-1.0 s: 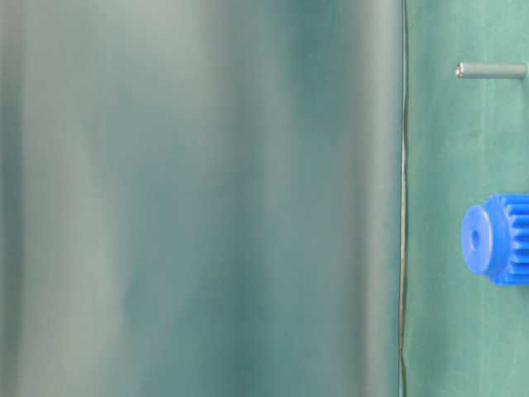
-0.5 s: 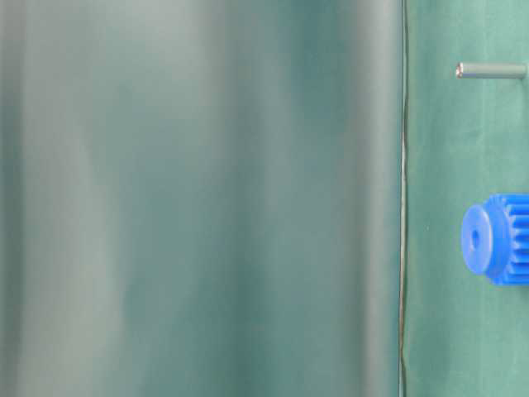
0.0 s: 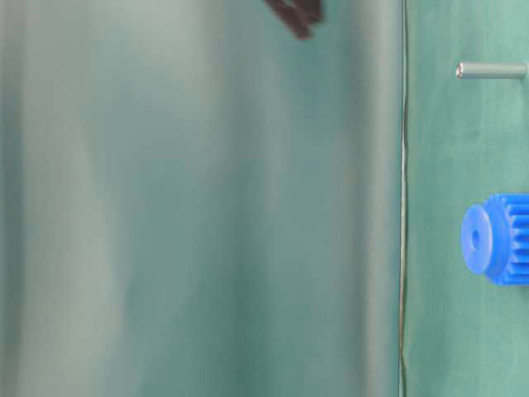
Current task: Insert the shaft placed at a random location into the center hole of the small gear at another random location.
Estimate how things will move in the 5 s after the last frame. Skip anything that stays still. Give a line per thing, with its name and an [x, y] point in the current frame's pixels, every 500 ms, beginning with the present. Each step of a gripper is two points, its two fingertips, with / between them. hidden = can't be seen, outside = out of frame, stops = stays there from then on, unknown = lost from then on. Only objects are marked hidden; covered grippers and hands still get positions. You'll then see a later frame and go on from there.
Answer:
silver metal shaft: [492, 70] [492, 70] [492, 70] [490, 71] [415, 74] [393, 129] [383, 196] [383, 237] [404, 237] [434, 239] [418, 241]
black robot gripper: [318, 21]/[305, 37] [448, 65]/[423, 64] [469, 84]/[448, 81] [466, 83]/[458, 82] [389, 85]/[384, 85] [367, 140]/[363, 138] [357, 208]/[354, 204] [357, 248]/[355, 244] [378, 251]/[375, 246] [407, 255]/[404, 250] [391, 255]/[388, 251]

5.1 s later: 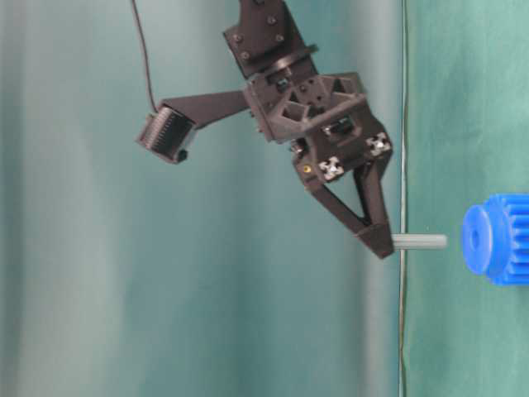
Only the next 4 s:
silver metal shaft: [412, 241] [418, 243] [448, 241] [475, 240] [489, 240] hidden hidden hidden [499, 240]
black robot gripper: [384, 255]/[382, 251] [390, 257]/[388, 253] [421, 256]/[418, 251] [448, 255]/[445, 250] [465, 255]/[461, 250] [469, 256]/[465, 251] [428, 234]/[422, 228] [373, 205]/[366, 198] [338, 186]/[331, 179]

